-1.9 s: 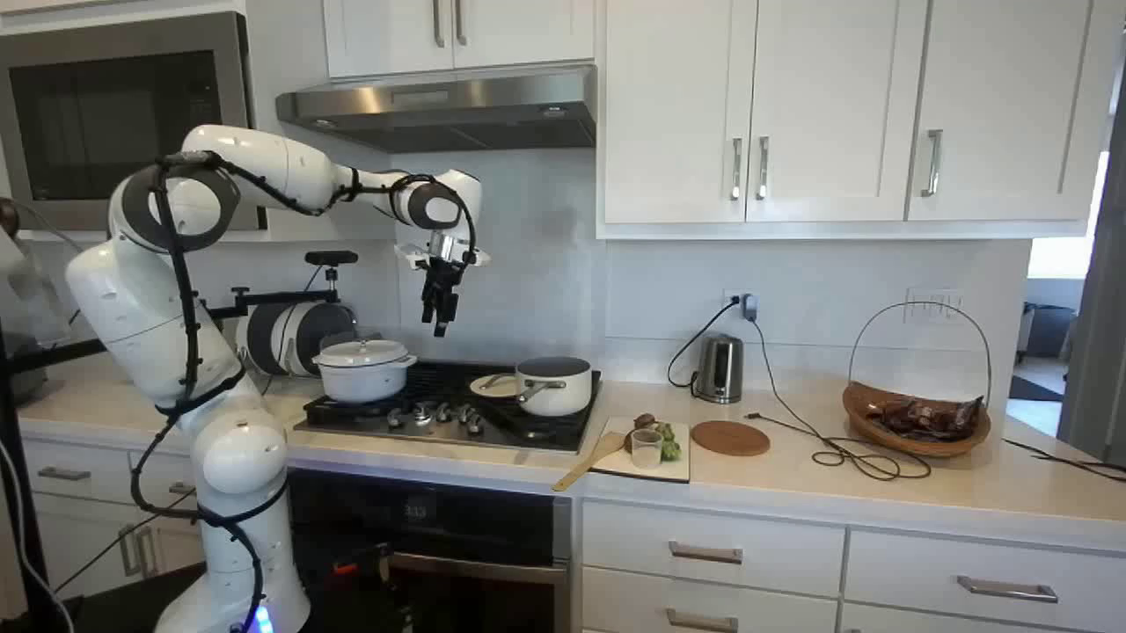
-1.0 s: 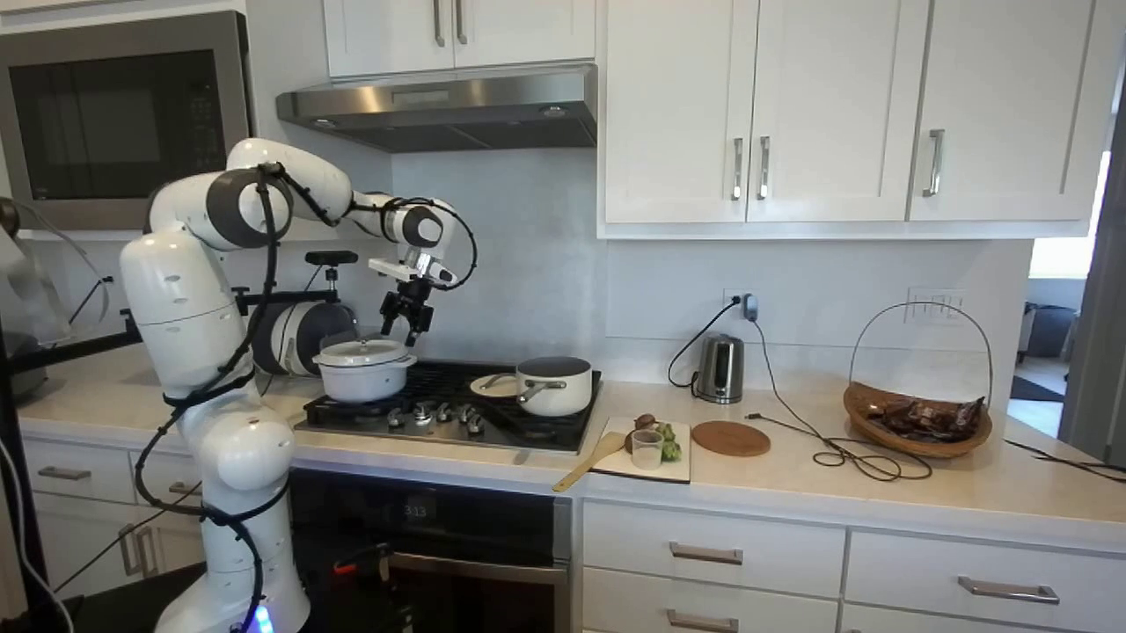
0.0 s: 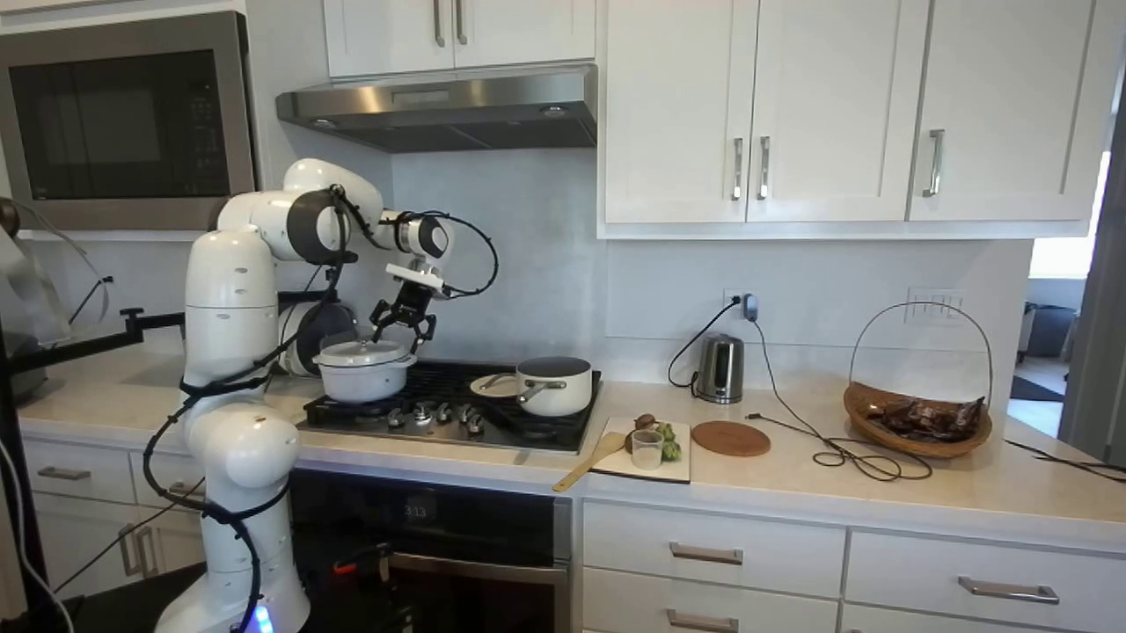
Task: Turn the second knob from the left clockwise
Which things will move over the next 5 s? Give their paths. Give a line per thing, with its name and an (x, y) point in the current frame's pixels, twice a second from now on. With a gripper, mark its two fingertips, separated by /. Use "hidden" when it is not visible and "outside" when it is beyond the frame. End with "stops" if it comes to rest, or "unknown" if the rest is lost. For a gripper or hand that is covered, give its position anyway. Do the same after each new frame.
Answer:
gripper: (411, 354)/(377, 344) (414, 358)/(379, 346) (429, 367)/(396, 359) (433, 384)/(400, 379) (433, 385)/(400, 380) (435, 390)/(403, 389) (435, 395)/(404, 403) (427, 396)/(397, 408) (428, 394)/(400, 407) (432, 392)/(404, 407) (436, 395)/(410, 409)

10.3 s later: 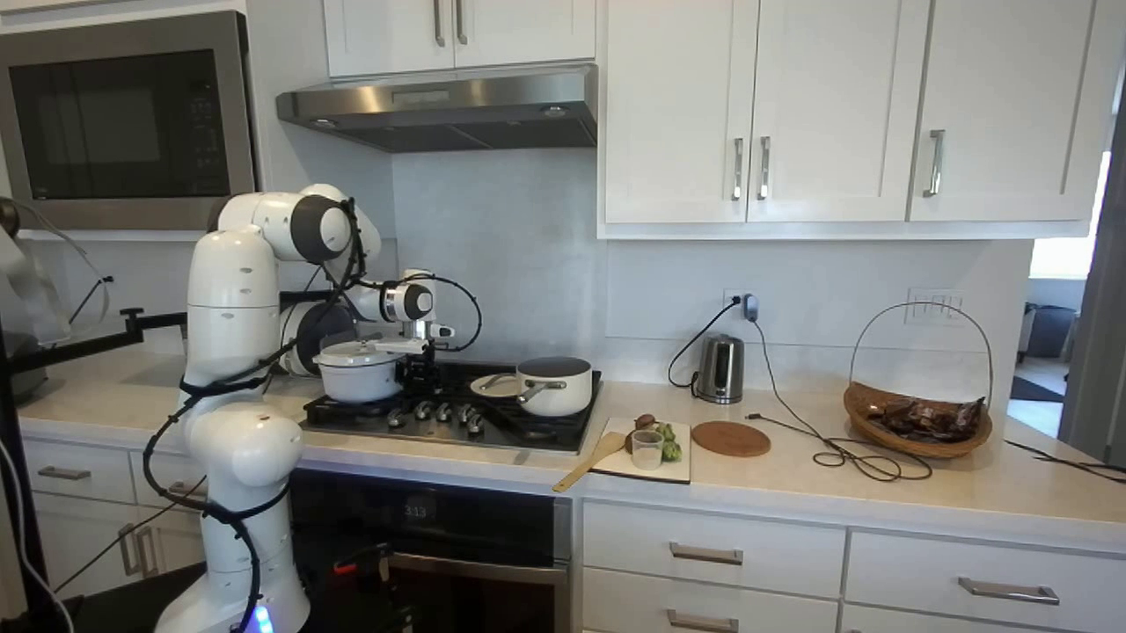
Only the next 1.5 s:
gripper: (436, 402)/(409, 399) (440, 388)/(414, 386) (430, 363)/(404, 362) (430, 364)/(403, 363)

